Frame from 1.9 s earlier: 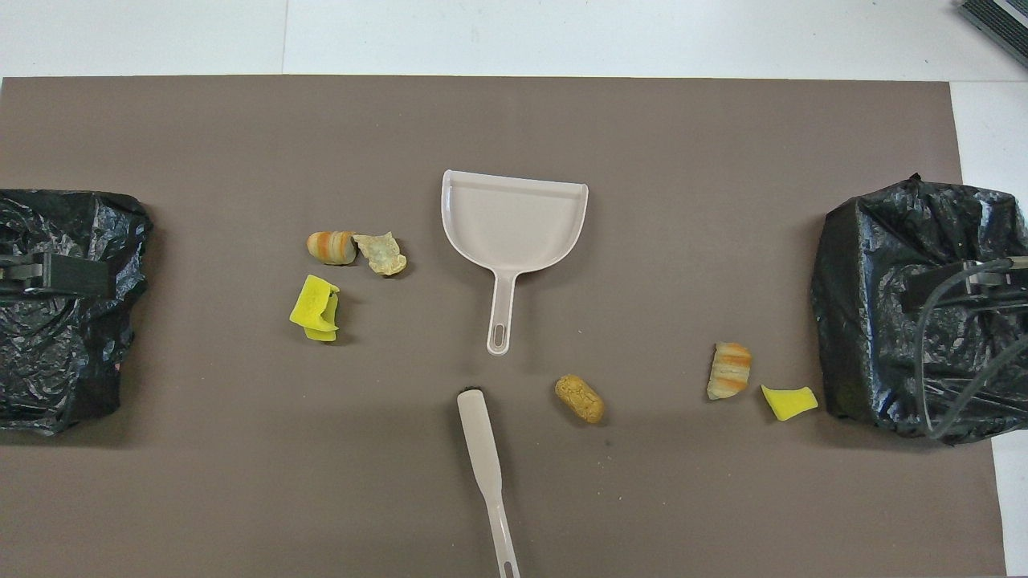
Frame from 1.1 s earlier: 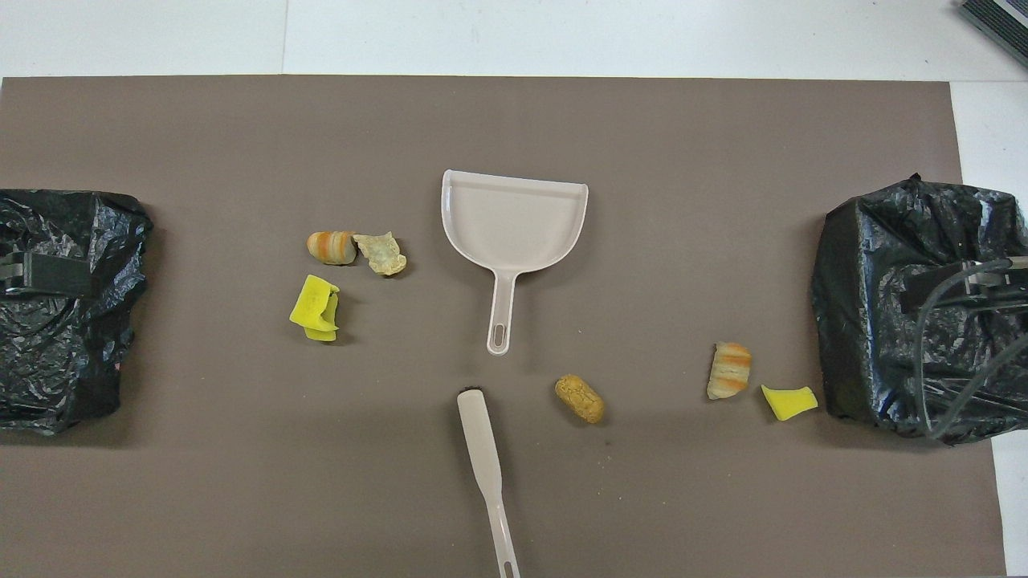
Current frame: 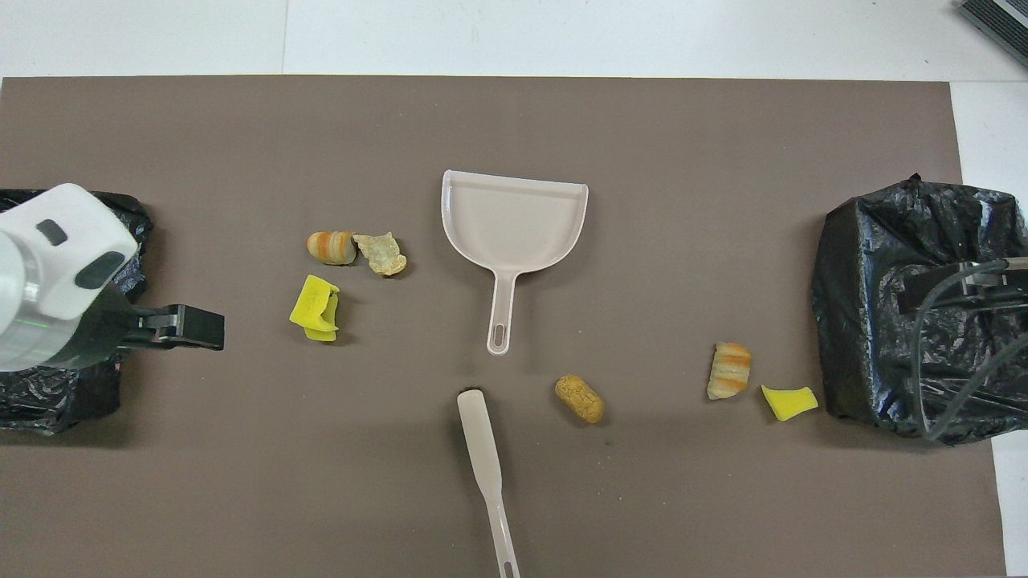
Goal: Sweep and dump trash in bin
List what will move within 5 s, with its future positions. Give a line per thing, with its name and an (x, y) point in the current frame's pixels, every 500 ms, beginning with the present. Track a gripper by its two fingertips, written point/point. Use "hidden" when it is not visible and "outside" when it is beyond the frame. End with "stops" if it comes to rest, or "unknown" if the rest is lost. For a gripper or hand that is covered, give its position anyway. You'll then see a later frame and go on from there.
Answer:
beige hand brush: (488, 478) (488, 478) (488, 478) (488, 478) (488, 478) (488, 478) (489, 478) (474, 485) (435, 489) (355, 466) (284, 415)
robot's left gripper: (210, 336)/(123, 340) (345, 354)/(266, 368) (450, 399)/(382, 418) (502, 456)/(441, 472) (530, 494)/(469, 510) (534, 519)/(474, 533) (522, 520)/(488, 529) (501, 533)/(484, 537) (456, 539)/(438, 542) (370, 522)/(349, 525) (306, 464)/(286, 470)
robot's right gripper: (997, 302)/(906, 302) (978, 311)/(888, 313) (897, 304)/(815, 312) (823, 292)/(750, 304) (738, 272)/(668, 279) (657, 243)/(592, 243) (560, 240)/(499, 236) (521, 258)/(464, 255) (534, 291)/(482, 290) (538, 315)/(501, 315) (528, 325)/(508, 325)

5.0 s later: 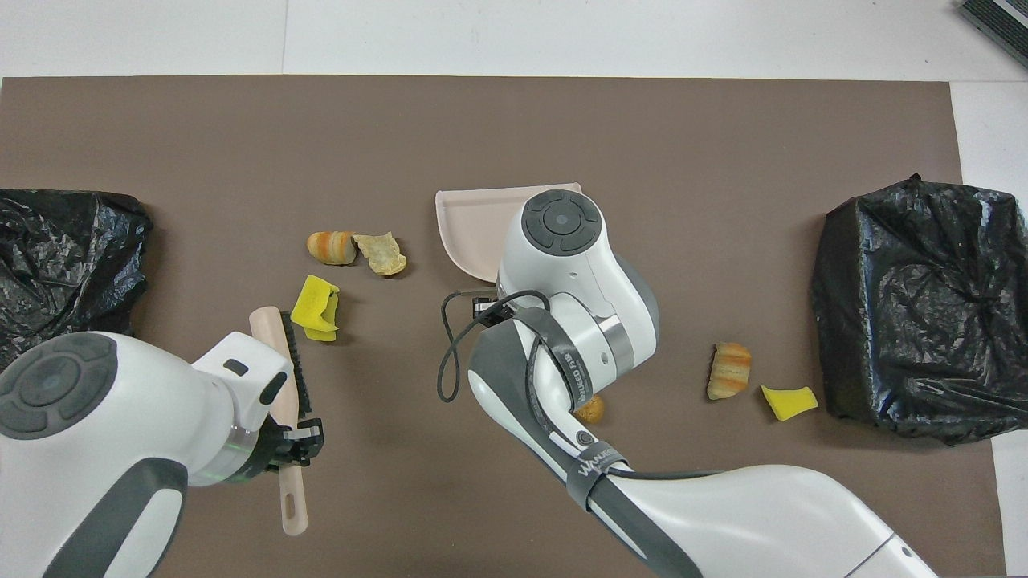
beige dustpan: (512, 250) (519, 239) (516, 260) (536, 288) (532, 303) (521, 306) (521, 317) (524, 333) stops
beige hand brush: (281, 411) (211, 341) (195, 329) (245, 328) (289, 325) (338, 326) (390, 331) (374, 315) (300, 282) (291, 271) (324, 285)
striped bread roll piece: (331, 247) (331, 247) (331, 247) (331, 247) (331, 247) (337, 246) (344, 244) (344, 244) (344, 244) (346, 245) (367, 252)
yellow sponge piece: (313, 302) (313, 302) (313, 302) (313, 302) (327, 296) (373, 292) (428, 296) (453, 296) (460, 294) stops
yellow and green sponge piece: (321, 318) (321, 318) (321, 318) (321, 318) (334, 311) (375, 306) (423, 311) (440, 311) stops
robot's left gripper: (304, 459)/(284, 465) (230, 385)/(210, 391) (203, 377)/(184, 381) (251, 372)/(233, 375) (302, 366)/(285, 369) (356, 361)/(340, 365) (415, 371)/(399, 376) (431, 361)/(414, 365) (276, 323)/(257, 323) (288, 315)/(272, 313) (318, 328)/(302, 324)
robot's right gripper: (527, 325)/(507, 325) (566, 318)/(546, 325) (602, 313)/(588, 329) (631, 309)/(623, 328) (627, 301)/(623, 321) (611, 298)/(609, 318) (610, 302)/(609, 322) (618, 322)/(618, 342) (618, 322)/(618, 342) (621, 327)/(621, 347) (621, 337)/(619, 357)

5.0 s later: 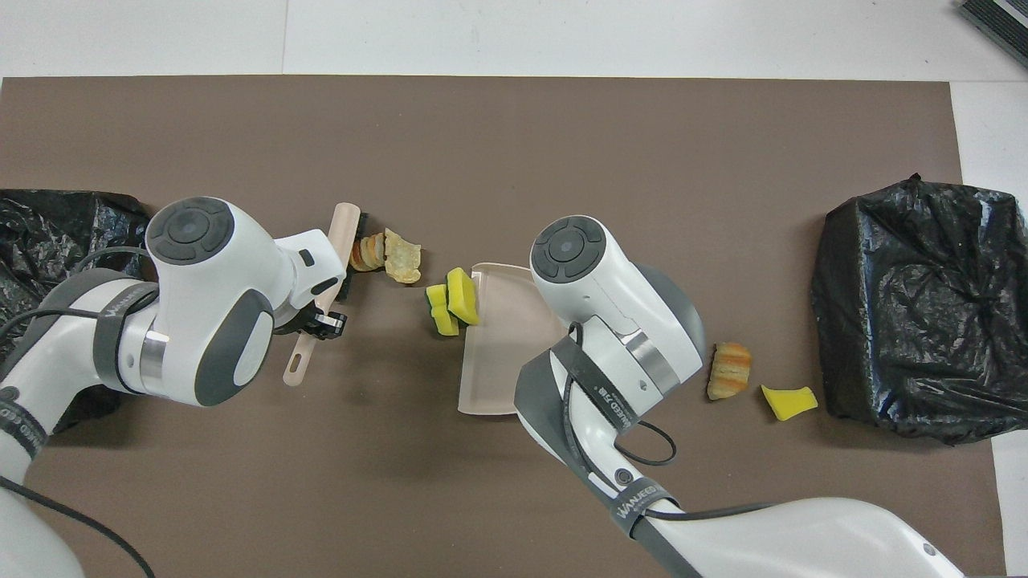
beige dustpan: (524, 340) (524, 337) (520, 334) (523, 333) (524, 327) (540, 305) (617, 265) (756, 243) (917, 249) (1003, 286) (1025, 313)
beige hand brush: (326, 286) (393, 311) (429, 345) (450, 364) (416, 369) (320, 362) (269, 350) (325, 363) (405, 392) (465, 419) (475, 418)
striped bread roll piece: (368, 252) (437, 266) (477, 294) (493, 316) (500, 321) (512, 301) (583, 265) (716, 245) (877, 250) (959, 286) (970, 316)
pale flat pastry scrap: (402, 255) (459, 268) (499, 284) (517, 294) (528, 290) (545, 265) (615, 223) (749, 200) (917, 211) (996, 244) (995, 272)
yellow sponge piece: (463, 295) (490, 303) (520, 321) (534, 330) (544, 326) (562, 303) (637, 265) (774, 244) (938, 256) (1018, 289) (1026, 313)
yellow and green sponge piece: (442, 310) (456, 315) (475, 329) (493, 351) (505, 355) (523, 334) (595, 301) (730, 283) (890, 290) (978, 321) (994, 350)
robot's left gripper: (321, 328)/(305, 324) (388, 352)/(372, 347) (425, 388)/(410, 383) (444, 412)/(428, 408) (434, 412)/(418, 408) (301, 415)/(282, 412) (250, 393)/(231, 392) (329, 408)/(311, 408) (415, 431)/(397, 433) (482, 461)/(465, 463) (492, 456)/(475, 458)
robot's right gripper: (621, 337)/(619, 357) (616, 336)/(613, 356) (616, 337)/(613, 357) (616, 338)/(613, 357) (621, 332)/(619, 352) (632, 305)/(630, 326) (721, 264)/(721, 287) (875, 244)/(875, 268) outside outside outside

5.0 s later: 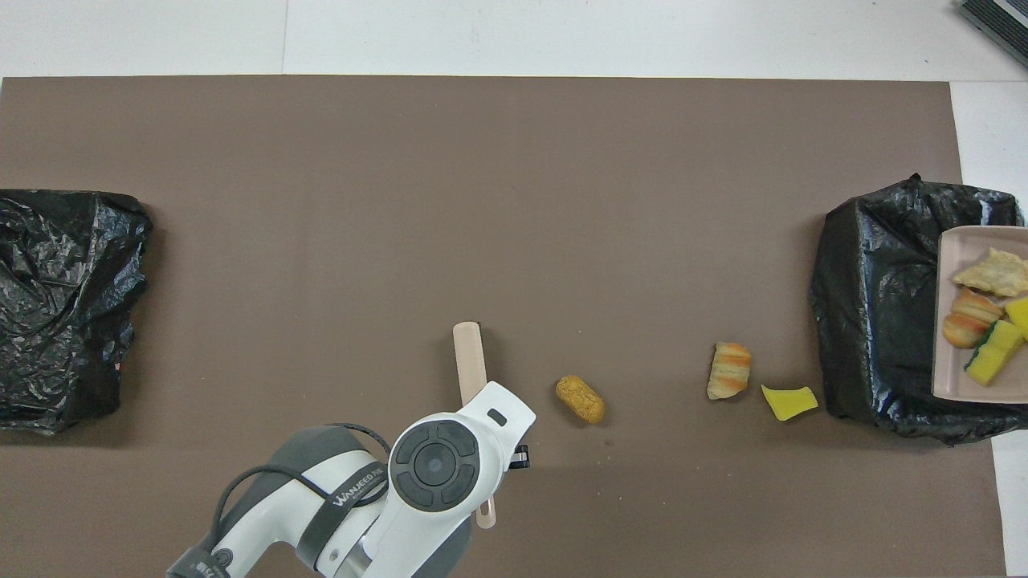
beige dustpan: (1026, 315) (1026, 322) (1026, 327) (1026, 320) (1025, 312) (1001, 307) (920, 276) (787, 237) (658, 216) (566, 197) (525, 183)
striped bread roll piece: (970, 318) (928, 321) (900, 318) stops
pale flat pastry scrap: (994, 273) (948, 265) (916, 244) (917, 244) (917, 244) (917, 244) hidden (917, 244) stops
yellow sponge piece: (1026, 315) (1026, 320) (1026, 322) (1019, 313) (959, 305) hidden (972, 324) hidden (972, 324) stops
yellow and green sponge piece: (994, 352) (972, 356) (940, 365) (940, 368) (940, 368) (940, 368) (940, 368) hidden (940, 368) stops
robot's left gripper: (492, 456)/(475, 458) (494, 452)/(478, 454) (504, 440)/(451, 448) (450, 391)/(389, 404) (344, 386)/(278, 392) (254, 377)/(183, 384) (163, 347)/(84, 352) (83, 306)/outside (49, 306)/outside (31, 303)/outside (35, 320)/outside
robot's right gripper: outside outside outside outside outside outside outside (882, 331)/(860, 345) (708, 320)/(685, 327) (577, 290)/(556, 292) (521, 266)/(501, 264)

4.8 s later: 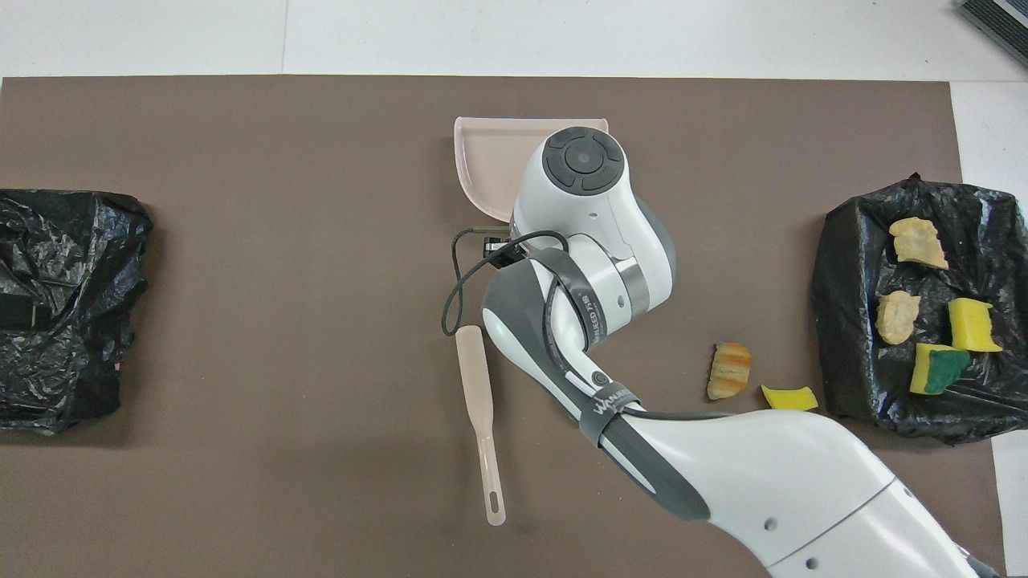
beige hand brush: (480, 417) (480, 417) (480, 417) (480, 417) (480, 417) (480, 417) (480, 417) (483, 419) (498, 418) (568, 408) (665, 404)
robot's left gripper: (34, 318)/outside (42, 320)/outside (48, 324)/outside (53, 322)/outside (105, 265)/(5, 265) (250, 211)/(167, 215) (327, 190)/(252, 206) (392, 196)/(321, 210) (461, 214)/(398, 225) (483, 219)/(423, 228) (512, 240)/(454, 247)
robot's right gripper: (534, 269)/(514, 268) (518, 266)/(493, 262) (533, 271)/(475, 263) (540, 310)/(476, 307) (538, 377)/(473, 380) (524, 438)/(459, 447) (516, 455)/(466, 464) (507, 464)/(471, 470) (507, 469)/(490, 471) (579, 465)/(561, 465) (675, 456)/(655, 453)

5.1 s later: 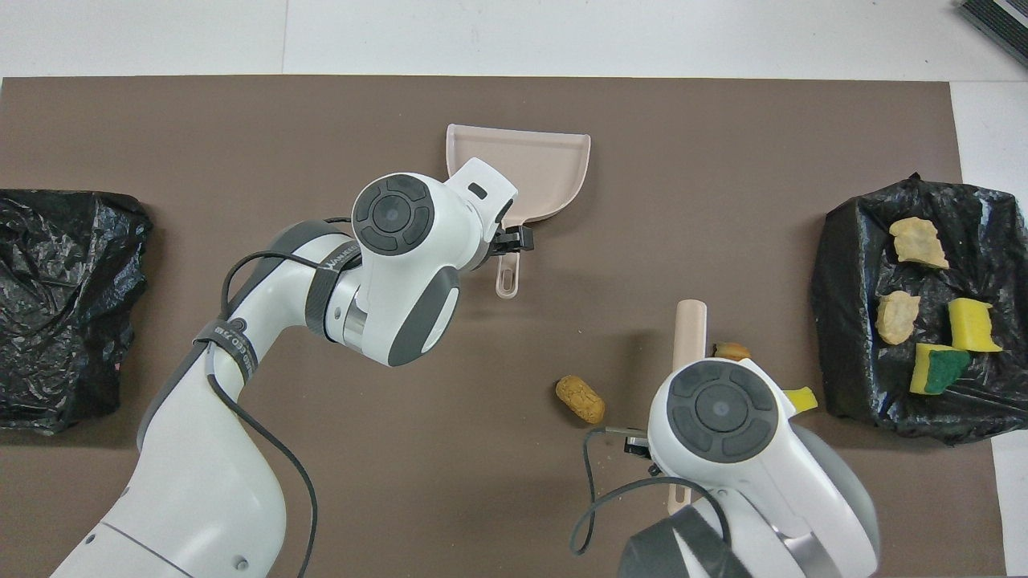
beige dustpan: (516, 189) (516, 189) (516, 189) (515, 189) (508, 190) (482, 193) (417, 199) (363, 234) (365, 306) (421, 344) (434, 348)
beige hand brush: (684, 403) (775, 433) (808, 478) (778, 471) (734, 425) (683, 401) (649, 405) (660, 420) (661, 447) (632, 448) (614, 445)
striped croissant piece: (729, 371) (729, 371) (729, 371) (724, 369) (679, 356) (625, 356) (580, 370) stops
small yellow sponge wedge: (789, 401) hidden (789, 401) (772, 389) (715, 356) (654, 338) (604, 345) (609, 350) (625, 353) stops
brown nugget: (580, 398) (580, 398) (580, 398) (580, 398) (580, 398) (577, 402) (566, 412) stops
robot's left gripper: (515, 241)/(457, 249) (527, 238)/(470, 244) (521, 238)/(483, 243) (527, 238)/(481, 244) (520, 247)/(500, 249) (479, 252)/(459, 250) (385, 254)/(365, 245) (267, 289)/(252, 272) (276, 354)/(265, 336) (346, 389)/(335, 370) (357, 398)/(346, 379)
robot's right gripper: (690, 458)/(671, 454) (769, 489)/(749, 481) (804, 541)/(785, 530) (781, 521)/(762, 512) (729, 475)/(712, 470) (683, 450)/(665, 447) (662, 455)/(645, 457) (684, 469)/(666, 470) (687, 509)/(669, 509) (639, 504)/(622, 502) (602, 497)/(586, 491)

